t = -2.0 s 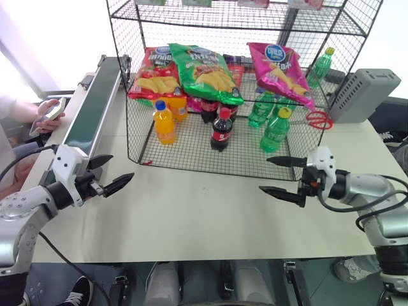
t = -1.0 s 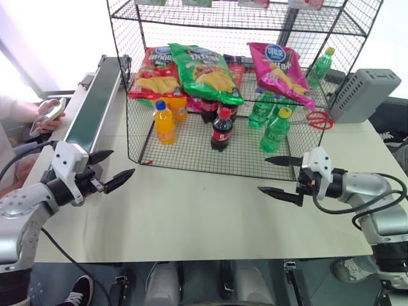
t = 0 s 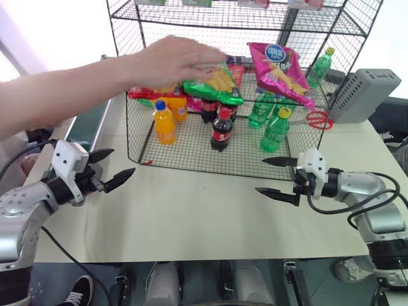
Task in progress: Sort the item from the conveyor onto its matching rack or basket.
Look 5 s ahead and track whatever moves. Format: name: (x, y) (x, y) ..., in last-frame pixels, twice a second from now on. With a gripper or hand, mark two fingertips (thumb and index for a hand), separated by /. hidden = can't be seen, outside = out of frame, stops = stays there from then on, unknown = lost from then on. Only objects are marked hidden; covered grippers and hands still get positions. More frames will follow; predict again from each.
pink chip bag: (280, 73) (281, 75) (217, 73) (136, 44) (98, 32) (106, 71) (96, 87) (88, 107) (79, 129) (62, 159) (52, 194)
left gripper: (115, 149)/(136, 168) (117, 152)/(138, 171) (117, 152)/(138, 171) (118, 152)/(138, 171) (118, 153)/(139, 172) (113, 155)/(134, 174) (102, 154)/(126, 175) (56, 170)/(87, 188) (6, 199)/(45, 214) (29, 189)/(52, 214) (37, 190)/(42, 201)
right gripper: (262, 161)/(255, 188) (261, 161)/(254, 189) (259, 161)/(252, 189) (258, 160)/(252, 188) (257, 160)/(251, 188) (250, 157)/(244, 185) (238, 154)/(233, 182) (221, 157)/(217, 185) (210, 157)/(208, 186) (201, 166)/(200, 196) (205, 166)/(204, 197)
hand on the right: (210, 76)/(226, 57) (263, 57)/(273, 45) (218, 52)/(224, 37) (124, 28)/(128, 19) (88, 32)/(90, 24) outside outside (31, 155)/(36, 152) (31, 157)/(35, 162) (28, 160)/(31, 166) (27, 160)/(31, 165)

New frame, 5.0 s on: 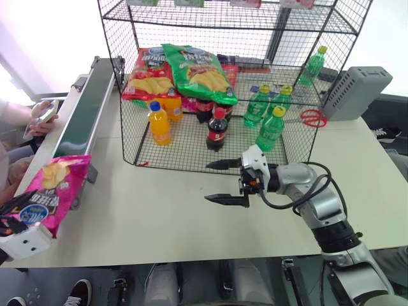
pink chip bag: (52, 194) (51, 175) (102, 188) (153, 180) (177, 169) (184, 171) (205, 147) (324, 65) (302, 76) (291, 59) (282, 66)
left gripper: (37, 190)/(42, 201) (43, 185)/(46, 191) (103, 183)/(101, 189) (144, 177)/(140, 180) (164, 164)/(161, 166) (166, 166)/(163, 168) (157, 171)/(153, 156) (174, 161)/(162, 143) (177, 161)/(164, 142) (180, 161)/(166, 141) (181, 158)/(166, 137)
right gripper: (205, 166)/(204, 197) (207, 164)/(205, 194) (222, 152)/(222, 180) (225, 180)/(235, 199) (222, 178)/(230, 197) (217, 185)/(219, 191) (230, 170)/(231, 172) (318, 100)/(321, 105) (312, 94)/(314, 99) (306, 71)/(303, 75) (313, 63)/(292, 84)

